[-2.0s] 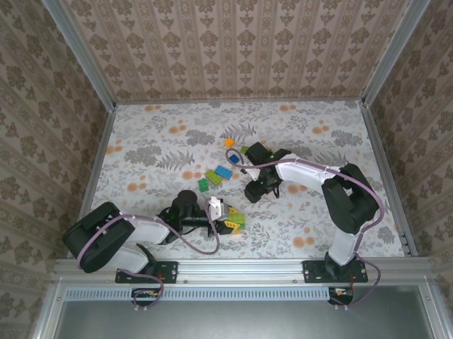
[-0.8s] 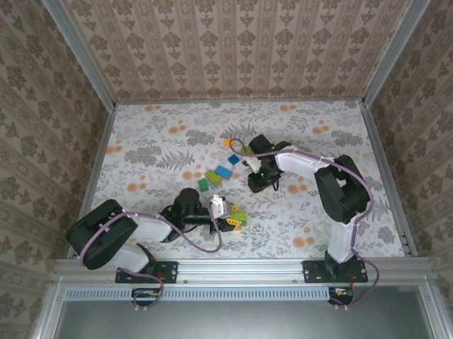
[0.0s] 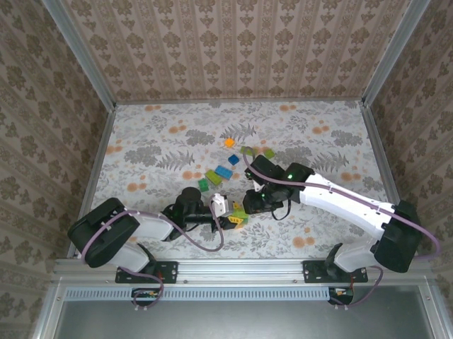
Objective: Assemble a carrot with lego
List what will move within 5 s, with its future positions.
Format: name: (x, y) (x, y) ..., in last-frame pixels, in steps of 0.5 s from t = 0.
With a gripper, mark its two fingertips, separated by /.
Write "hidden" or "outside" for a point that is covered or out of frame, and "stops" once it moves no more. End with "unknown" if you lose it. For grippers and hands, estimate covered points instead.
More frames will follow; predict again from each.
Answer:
robot's left gripper: (240, 211)/(241, 219) (241, 210)/(242, 218) (242, 210)/(243, 218) (242, 209)/(243, 217) (242, 209)/(243, 217) (242, 208)/(243, 217) (242, 208)/(243, 217) (236, 205)/(240, 229) stops
robot's right gripper: (248, 209)/(256, 208) (247, 210)/(254, 209) (245, 211)/(252, 210) (246, 211)/(254, 210) (247, 210)/(255, 209) (247, 210)/(254, 209) (240, 209)/(257, 206) (247, 205)/(265, 202) (260, 223)/(276, 220) (259, 217)/(274, 215) (260, 209)/(275, 208)

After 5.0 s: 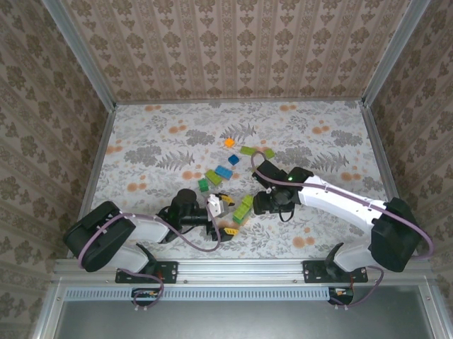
small lime lego brick: (248, 201) (245, 198) (242, 197) (238, 198) (234, 199) (232, 200) (231, 201) (230, 203) stops
robot's left gripper: (234, 205)/(237, 230) (234, 205)/(237, 230) (234, 206)/(237, 231) (233, 205)/(237, 230) (232, 205)/(236, 229) (231, 201)/(236, 224) (233, 192)/(238, 215) (239, 193)/(241, 217) (242, 202)/(242, 217) stops
robot's right gripper: (260, 209)/(275, 208) (257, 200)/(273, 198) (252, 194)/(267, 192) (246, 193)/(261, 190) (238, 189)/(253, 185) (233, 192)/(247, 186) (238, 185)/(253, 179) (251, 169)/(267, 165) (254, 169)/(270, 166) (254, 169)/(270, 166) (252, 167)/(267, 164)

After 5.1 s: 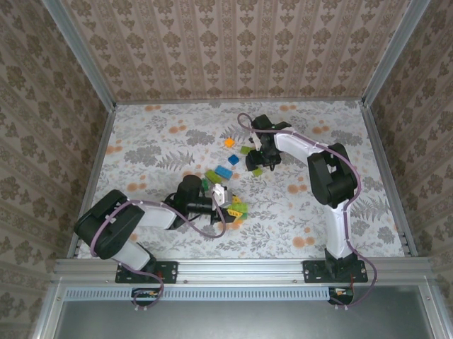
robot's right gripper: (252, 168)/(267, 165) (253, 171)/(266, 167) (253, 172)/(267, 168) (253, 173)/(267, 169) (253, 173)/(266, 170) (255, 173)/(263, 171) (258, 178)/(265, 176) (250, 191)/(257, 189) (250, 201)/(258, 200) (249, 205)/(256, 204) (247, 205)/(254, 205)

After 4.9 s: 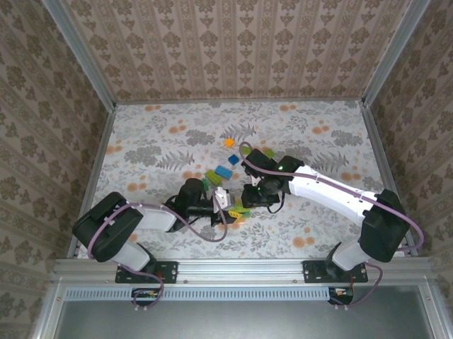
orange and green lego stack: (240, 211) (240, 211) (240, 211) (240, 211) (241, 211) (242, 210) (243, 210) (243, 210) (243, 209) (243, 209) (235, 196)
small lime lego brick: hidden hidden hidden hidden (251, 205) (252, 204) (252, 203) (252, 203) (252, 203) (252, 203) (243, 186)
robot's left gripper: (239, 207)/(240, 215) (240, 207)/(241, 215) (240, 207)/(241, 215) (240, 207)/(241, 215) (240, 207)/(241, 215) (241, 206)/(242, 214) (241, 206)/(242, 214) (241, 205)/(242, 213) (241, 205)/(242, 213) (242, 205)/(243, 213) (234, 199)/(237, 206)
robot's right gripper: (247, 205)/(254, 205) (246, 206)/(254, 205) (246, 206)/(254, 206) (246, 207)/(254, 206) (243, 207)/(259, 205) (245, 195)/(260, 193) (251, 196)/(251, 196) (250, 201)/(250, 201) (250, 202)/(250, 202) (248, 198)/(251, 197) (271, 177)/(281, 176)

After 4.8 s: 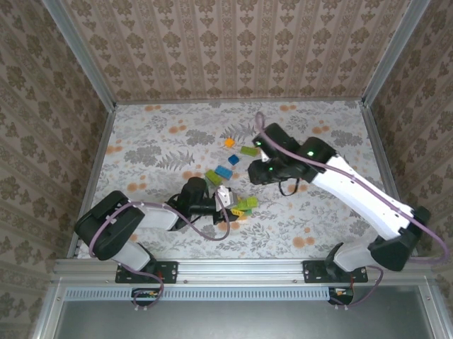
orange and green lego stack: (243, 208) (223, 177) (194, 161) (170, 148) (173, 152) stops
small lime lego brick: hidden (217, 171) hidden hidden hidden hidden hidden (166, 142) stops
small lime lego brick: (252, 202) (229, 162) (199, 144) (174, 129) (177, 137) (178, 141) stops
robot's left gripper: (241, 204)/(242, 212) (218, 172)/(223, 178) (174, 144)/(182, 145) (165, 141)/(172, 140) (170, 147)/(176, 146) (166, 147)/(173, 145) (163, 147)/(173, 144) (156, 147)/(170, 142) (123, 149)/(145, 138) (124, 171)/(146, 157) (125, 171)/(148, 158)
robot's right gripper: (253, 176)/(263, 174) (269, 192)/(278, 190) (257, 197)/(264, 195) (251, 200)/(257, 198) (250, 201)/(257, 199) (250, 201)/(256, 199) (249, 201)/(257, 199) (245, 203)/(256, 199) (207, 198)/(222, 191) (195, 191)/(210, 183) (201, 189)/(208, 185)

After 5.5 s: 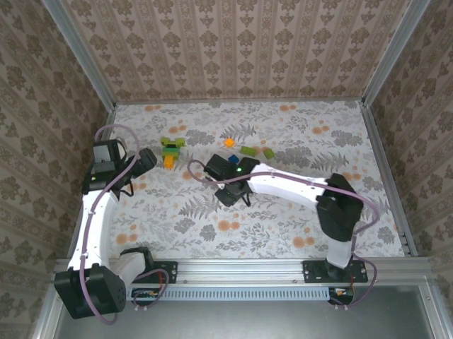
robot's right gripper: (226, 198)/(232, 192) (242, 216)/(247, 210) (235, 227)/(240, 219) (232, 230)/(240, 217) (208, 199)/(219, 186) (211, 192)/(224, 182) (212, 191)/(225, 182) (210, 188)/(223, 179) (209, 184)/(220, 176) (215, 183)/(221, 179) (224, 193)/(230, 188)

